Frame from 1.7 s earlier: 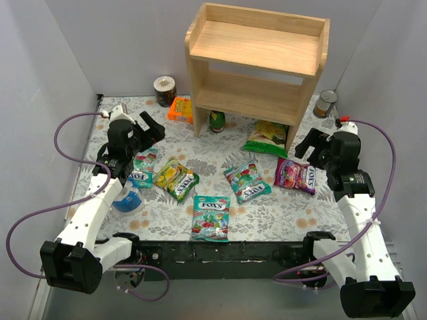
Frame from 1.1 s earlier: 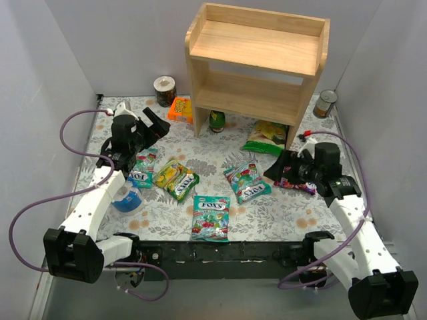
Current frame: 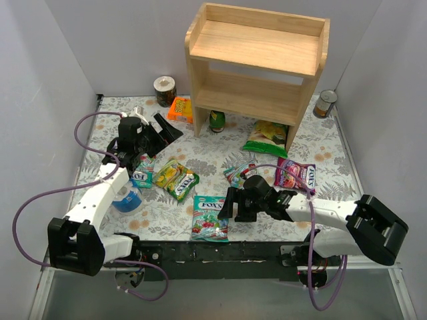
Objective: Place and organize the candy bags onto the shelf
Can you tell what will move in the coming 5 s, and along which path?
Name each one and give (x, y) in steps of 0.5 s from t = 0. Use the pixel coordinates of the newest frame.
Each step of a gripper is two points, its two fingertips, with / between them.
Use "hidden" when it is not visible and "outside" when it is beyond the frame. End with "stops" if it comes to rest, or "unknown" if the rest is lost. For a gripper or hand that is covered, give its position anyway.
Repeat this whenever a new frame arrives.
teal Fox's candy bag: (211, 218) (209, 217) (209, 212) (212, 177) (218, 104) (226, 47) (230, 25) (230, 24) (230, 29) (226, 30) (222, 31)
robot's right gripper: (218, 216)/(234, 219) (216, 216)/(223, 219) (221, 210)/(221, 210) (221, 181)/(221, 181) (228, 111)/(228, 111) (235, 47)/(235, 47) (246, 23)/(246, 23) (241, 26)/(241, 26) (239, 33)/(243, 34) (241, 30)/(242, 30) (236, 28)/(238, 29)

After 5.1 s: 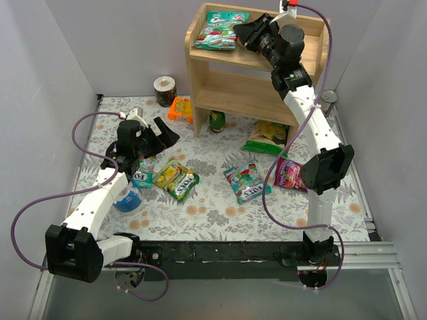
robot's left gripper: (160, 145)/(178, 136) (160, 145)/(178, 136) (158, 147)/(177, 136) (159, 149)/(178, 138) (164, 146)/(182, 137) (168, 147)/(185, 138) (168, 150)/(186, 141) stops
robot's right gripper: (234, 27)/(237, 28) (242, 24)/(256, 32) (227, 40)/(245, 42) (227, 87)/(250, 79) (250, 162)/(271, 157) (258, 177)/(276, 175) (253, 183)/(267, 182) (256, 183)/(268, 183) (255, 177)/(268, 176) (261, 180)/(266, 179) (262, 179)/(262, 179)

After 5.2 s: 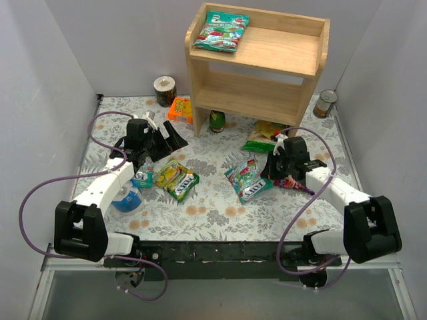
teal Fox's candy bag: (248, 179) (252, 157) (244, 131) (244, 77) (258, 34) (264, 33) (258, 37) (258, 39) stops
robot's left gripper: (170, 152)/(187, 143) (171, 152)/(187, 143) (171, 156)/(187, 146) (170, 154)/(187, 145) (169, 153)/(186, 144) (169, 152)/(186, 143) (169, 154)/(186, 145) (169, 154)/(186, 144) (168, 154)/(185, 144) (161, 148)/(179, 136) (156, 149)/(175, 136)
robot's right gripper: (261, 175)/(261, 175) (257, 151)/(257, 151) (253, 124)/(253, 124) (255, 70)/(255, 70) (274, 29)/(274, 29) (273, 30)/(273, 30) (274, 27)/(274, 27) (273, 34)/(277, 35) (270, 26)/(293, 34) (257, 40)/(281, 29) (201, 150)/(211, 132)

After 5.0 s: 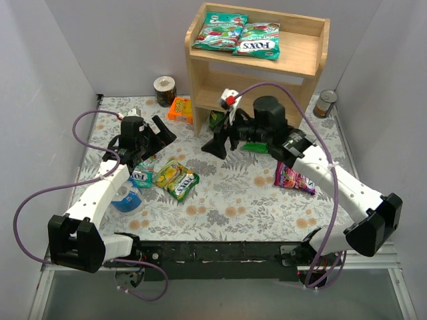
yellow-green Fox's candy bag: (176, 179) (176, 179) (176, 179) (177, 181) (193, 186) (212, 181) (213, 181) (213, 181) (213, 180) (234, 138) (262, 76)
robot's left gripper: (156, 148)/(175, 136) (154, 153)/(173, 140) (154, 158)/(173, 145) (155, 158)/(174, 146) (159, 161)/(177, 148) (171, 179)/(186, 167) (175, 182)/(191, 171) (175, 182)/(191, 171) (175, 180)/(191, 169) stops
robot's right gripper: (202, 146)/(212, 128) (196, 177)/(206, 166) (185, 177)/(195, 169) (192, 175)/(192, 175) (206, 180)/(206, 180) (228, 180)/(231, 180) (224, 175)/(236, 174) (218, 178)/(228, 177) (222, 177)/(222, 177) (223, 150)/(223, 150) (237, 87)/(237, 87)

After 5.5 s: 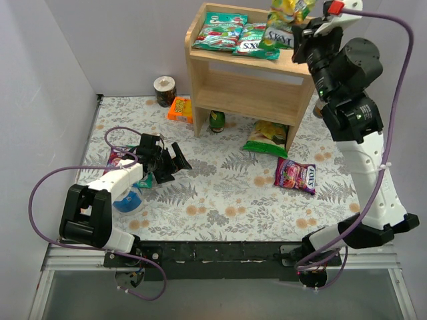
yellow-green Fox's candy bag: (288, 19) (297, 29) (294, 36) (295, 39) (296, 42) (298, 45) stops
robot's left gripper: (174, 178)/(191, 168) (174, 178)/(191, 168) (173, 178)/(190, 167) (173, 178)/(190, 168) (173, 178)/(190, 168) (173, 178)/(190, 168) (173, 178)/(190, 168) (173, 179)/(190, 168) (173, 179)/(190, 168) (172, 175)/(190, 165) (173, 168)/(190, 158)
robot's right gripper: (296, 24)/(296, 24) (309, 33)/(309, 33) (305, 38)/(305, 38) (313, 37)/(322, 36) (316, 27)/(333, 27) (302, 20)/(319, 18) (282, 26)/(296, 24) (289, 29)/(303, 31) (291, 28)/(303, 32) (298, 10)/(318, 13) (356, 26)/(374, 33)

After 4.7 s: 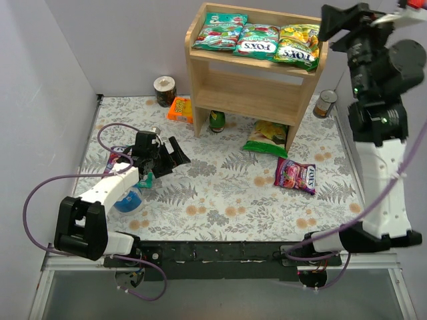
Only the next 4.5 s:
robot's right gripper: (327, 4)/(350, 8) (346, 26)/(355, 30) (329, 18)/(331, 19) (318, 16)/(319, 17) (301, 17)/(301, 18) (303, 20)/(303, 20) (309, 21)/(309, 21) (316, 26)/(316, 26) (317, 37)/(317, 37) (310, 22)/(315, 25)

